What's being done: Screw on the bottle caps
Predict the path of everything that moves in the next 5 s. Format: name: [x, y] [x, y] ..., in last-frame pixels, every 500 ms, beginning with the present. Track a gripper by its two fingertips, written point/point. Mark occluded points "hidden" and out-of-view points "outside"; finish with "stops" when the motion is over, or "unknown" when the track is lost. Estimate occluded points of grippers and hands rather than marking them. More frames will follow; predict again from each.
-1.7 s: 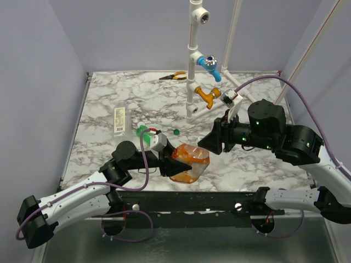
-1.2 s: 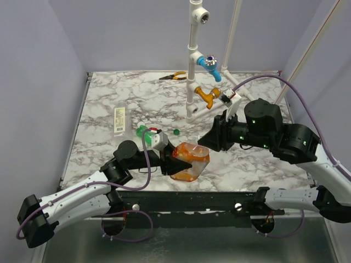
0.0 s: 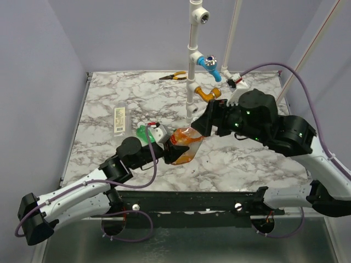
orange-labelled bottle: [185, 145] [188, 156] [189, 160] [188, 156] [187, 156] [186, 156] [185, 159] [185, 158] [179, 145] [182, 151] [184, 158]
robot's left gripper: [186, 141]/[189, 147] [190, 159]/[191, 166] [190, 161]/[191, 168] [185, 142]/[189, 147] [183, 136]/[188, 142] [185, 147]/[187, 153] [187, 158]/[187, 164] [187, 159]/[187, 165] [178, 141]/[182, 146] [178, 136]/[182, 141] [187, 155]/[188, 161]
robot's right gripper: [193, 124]/[209, 121] [195, 144]/[204, 137] [197, 143]/[200, 140] [191, 121]/[196, 121] [181, 120]/[200, 121] [195, 131]/[210, 124] [191, 140]/[200, 133] [192, 138]/[195, 135] [181, 117]/[186, 117] [175, 118]/[193, 118] [189, 134]/[202, 126]

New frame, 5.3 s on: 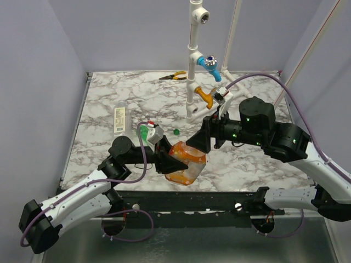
orange-labelled bottle: [186, 162] [186, 163] [185, 160] [180, 145] [174, 133] [169, 124] [165, 114] [163, 107] [167, 108] [168, 111] [168, 111]
robot's left gripper: [188, 159]/[188, 166] [188, 160]/[187, 167] [187, 161]/[187, 167] [177, 139]/[182, 144] [169, 131]/[175, 134] [160, 126]/[167, 129] [154, 119]/[161, 120] [162, 107]/[168, 105] [159, 110]/[171, 106] [152, 109]/[167, 104] [139, 98]/[157, 93]
robot's right gripper: [187, 141]/[197, 133] [191, 141]/[197, 134] [194, 138]/[196, 137] [184, 117]/[186, 117] [179, 109]/[182, 110] [173, 106]/[176, 107] [167, 108]/[183, 111] [196, 114]/[210, 114] [202, 138]/[216, 136] [205, 149]/[220, 149] [204, 157]/[218, 158]

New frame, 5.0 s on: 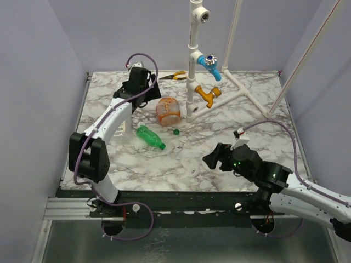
green plastic bottle: [150, 137] [150, 137] [150, 137] [150, 137] [149, 138] [149, 141] [156, 149] [165, 149] [172, 144] [174, 141] [173, 141]
green bottle cap: [176, 132] [176, 132] [176, 132] [176, 132] hidden hidden hidden hidden hidden [199, 143] [199, 145]
robot's left gripper: [139, 98]/[157, 93] [143, 116]/[162, 112] [140, 131]/[159, 126] [135, 138]/[152, 128] [136, 141]/[149, 130] [135, 142]/[147, 132] [141, 146]/[151, 138] [153, 149]/[162, 140] [154, 137]/[170, 132] [177, 132]/[187, 144] [194, 136]/[196, 154]
robot's right gripper: [204, 157]/[218, 157] [200, 158]/[214, 160] [194, 156]/[208, 157] [182, 142]/[195, 142] [172, 133]/[184, 132] [173, 133]/[184, 132] [185, 137]/[187, 137] [200, 156]/[202, 156] [198, 154]/[200, 155] [201, 143]/[202, 143] [202, 146]/[203, 147]

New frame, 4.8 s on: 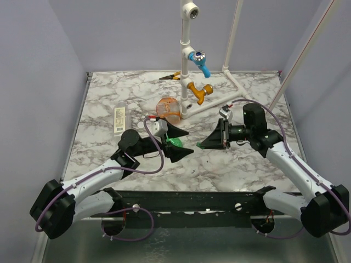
green bottle cap: [199, 145] [200, 145] [200, 145] [202, 147] hidden hidden [217, 150] [217, 150] hidden hidden hidden
robot's left gripper: [189, 133]/[194, 149] [201, 142]/[201, 160] [203, 142]/[203, 156] [205, 148]/[205, 149] [210, 141]/[211, 141] [214, 151]/[215, 150] [212, 148]/[217, 145] [197, 137]/[208, 138] [166, 127]/[180, 141] [168, 137]/[175, 154] [174, 141]/[174, 160]
robot's right gripper: [202, 145]/[202, 146] [202, 145]/[203, 146] [203, 146]/[203, 147] [203, 145]/[204, 148] [220, 125]/[229, 129] [223, 145]/[235, 152] [224, 148]/[234, 154] [222, 149]/[233, 154] [215, 150]/[225, 153] [215, 147]/[222, 148] [216, 147]/[221, 148]

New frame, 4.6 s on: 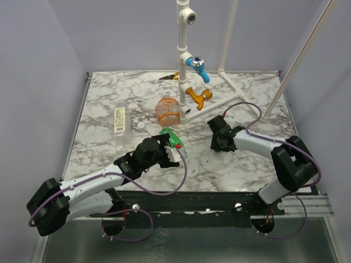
green plastic bottle: [173, 141] [173, 140] [173, 139] [173, 139] [172, 140] hidden [190, 152] [196, 150] [197, 151] stops
green bottle cap: hidden hidden [217, 153] [217, 154] [219, 153] [218, 147] [215, 140] [212, 142] [211, 143] [210, 146] [210, 146]
robot's left gripper: [169, 137]/[174, 154] [174, 143]/[173, 161] [181, 136]/[177, 153] [179, 137]/[175, 151] [181, 139]/[180, 150] [191, 137]/[196, 148] [198, 140]/[204, 150] [203, 139]/[209, 149] [204, 141]/[210, 151] stops
robot's right gripper: [215, 147]/[221, 148] [216, 147]/[221, 148] [216, 149]/[220, 150] [217, 151]/[221, 152] [219, 150]/[223, 151] [219, 142]/[223, 143] [212, 137]/[216, 138] [212, 138]/[216, 139] [210, 139]/[214, 140] [210, 142]/[214, 143] [210, 142]/[215, 143]

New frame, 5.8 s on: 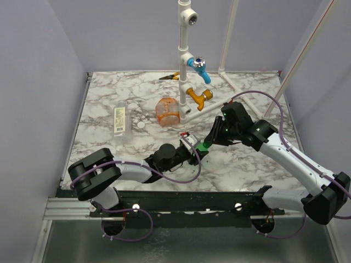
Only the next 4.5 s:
green plastic bottle: [197, 151] [197, 150] [198, 150] [197, 152] [195, 156] [192, 160] stops
green bottle cap: [207, 144] [206, 142] [207, 141] [207, 143] [204, 148] [202, 153] hidden hidden hidden hidden
robot's left gripper: [202, 142]/[209, 151] [201, 140]/[209, 148] [203, 139]/[210, 147] [203, 140]/[210, 148] [202, 146]/[209, 155] [199, 150]/[205, 160] stops
robot's right gripper: [206, 141]/[211, 142] [205, 138]/[210, 140] [202, 138]/[212, 141] [203, 137]/[216, 140] [199, 146]/[211, 143] [202, 149]/[212, 145] [200, 153]/[209, 148] [200, 154]/[207, 150] stops

